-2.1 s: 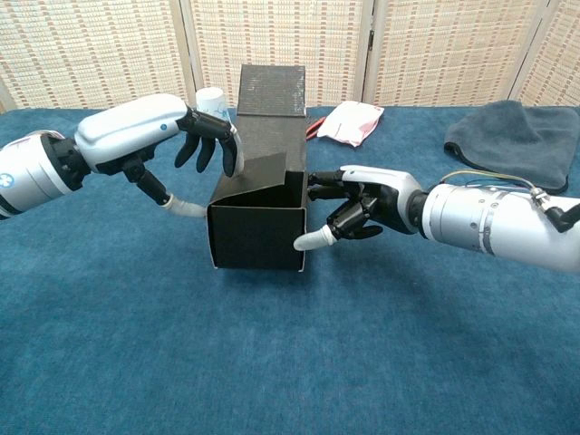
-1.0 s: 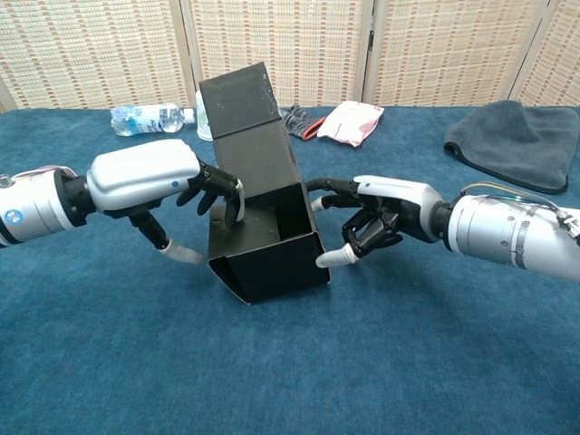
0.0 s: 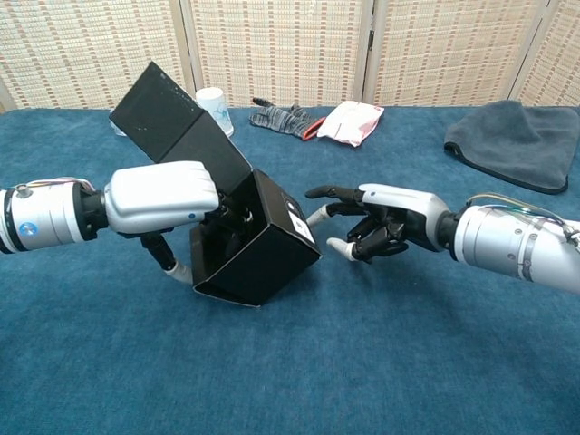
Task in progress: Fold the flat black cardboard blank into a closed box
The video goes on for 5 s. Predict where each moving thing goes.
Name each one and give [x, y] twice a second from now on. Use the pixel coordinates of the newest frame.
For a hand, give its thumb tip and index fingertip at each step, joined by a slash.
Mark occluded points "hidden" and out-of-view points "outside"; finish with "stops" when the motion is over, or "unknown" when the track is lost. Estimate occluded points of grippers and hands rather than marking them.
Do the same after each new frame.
black cardboard box: [223, 196] [232, 197] [249, 190] [256, 191] [243, 189] [235, 192] [238, 198] [237, 190] [241, 187] [243, 184] [249, 187]
left robot hand: [196, 280]/[243, 245] [192, 269]/[240, 242] [207, 264]/[239, 244] [220, 266]/[242, 250] [226, 272]/[244, 256] [218, 264]/[234, 242] [226, 261]/[242, 239] [248, 269]/[264, 253] [259, 267]/[278, 252] [257, 258]/[291, 238] [239, 240]/[293, 209]
right robot hand: [328, 241]/[305, 225] [345, 187]/[319, 170] [363, 136]/[336, 128] [366, 135]/[339, 128] [368, 136]/[342, 129] [368, 134]/[342, 129] [369, 134]/[342, 129] [372, 136]/[346, 130] [376, 137]/[349, 133] [377, 142]/[351, 137] [372, 155]/[347, 150]

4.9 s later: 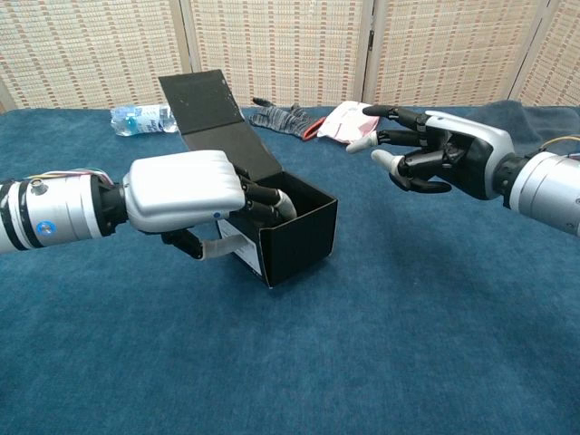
black cardboard box: [251, 185] [245, 193] [245, 190] [245, 189] [245, 188] [244, 189] [242, 190] [239, 193] stops
left robot hand: [246, 239]/[294, 218] [211, 235]/[284, 169] [183, 209]/[249, 123] [174, 219]/[230, 137] [201, 251]/[256, 176] [220, 257]/[275, 182] [234, 258]/[283, 189] [240, 259]/[276, 205] [229, 252]/[261, 199] [177, 218]/[205, 162] [115, 162]/[130, 103]
right robot hand: [372, 154]/[347, 150] [375, 146]/[351, 139] [389, 112]/[366, 106] [381, 153]/[358, 148] [361, 167]/[337, 175] [354, 169]/[332, 183] [346, 182]/[323, 200] [338, 187]/[315, 207] [349, 178]/[324, 200] [367, 163]/[351, 172] [370, 199]/[356, 186]

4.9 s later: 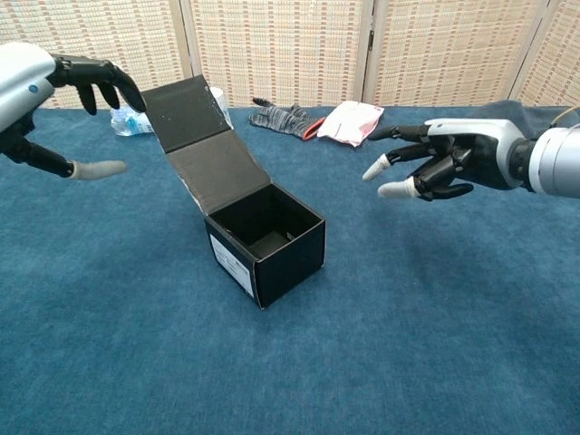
black cardboard box: [237, 193] [238, 195] [232, 197] [227, 196] [227, 196] [227, 196] [227, 196] [229, 196] [234, 197] [236, 166] [260, 165]
left robot hand: [126, 167]/[142, 108] [70, 145]/[81, 86] [32, 136]/[41, 78] [26, 189]/[53, 107] [67, 272]/[118, 183] [145, 282]/[183, 199] [168, 285]/[197, 207] [188, 291]/[208, 214] [195, 286]/[217, 213] [189, 267]/[217, 190] [200, 275]/[233, 187]
right robot hand: [379, 191]/[364, 179] [335, 229]/[322, 215] [303, 245]/[290, 231] [349, 181]/[326, 168] [417, 114]/[385, 104] [433, 116]/[400, 106] [454, 116]/[419, 107] [461, 123]/[427, 112] [458, 126]/[425, 117] [431, 113]/[399, 110] [339, 103]/[316, 104]

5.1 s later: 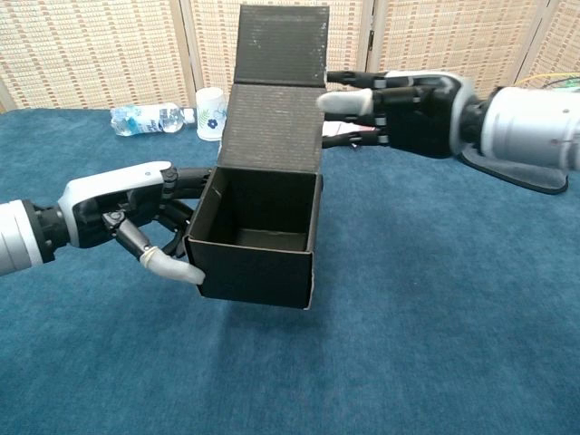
black cardboard box: [266, 167] [261, 150] [255, 160] [258, 184] [257, 209] [258, 216] [252, 217] stops
left robot hand: [203, 278]/[237, 188] [208, 260]/[241, 181] [211, 252]/[241, 177] [217, 247]/[240, 178] [215, 244]/[233, 183] [218, 247]/[233, 187] [212, 247]/[224, 184] [191, 248]/[201, 179] [163, 252]/[175, 179] [146, 258]/[160, 184] [136, 259]/[155, 184]
right robot hand: [318, 101]/[297, 103] [295, 82]/[265, 78] [295, 109]/[254, 83] [279, 141]/[244, 103] [267, 157]/[241, 118] [269, 178]/[247, 136] [271, 206]/[257, 161] [270, 215]/[260, 166] [270, 219]/[256, 162] [270, 227]/[254, 167] [271, 232]/[259, 181]

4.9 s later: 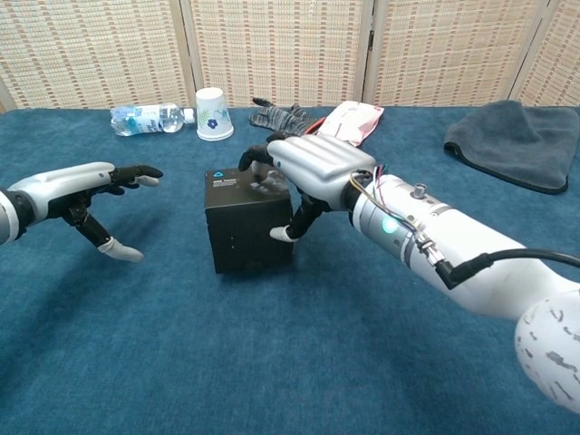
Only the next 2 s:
left robot hand: [142, 257]/[159, 183] [119, 265]/[144, 186] [108, 263]/[132, 186] [103, 252]/[126, 174] [79, 215]/[97, 133]
right robot hand: [271, 233]/[258, 180] [269, 228]/[261, 184] [267, 223]/[260, 182] [273, 209]/[266, 163] [325, 147]/[307, 66]

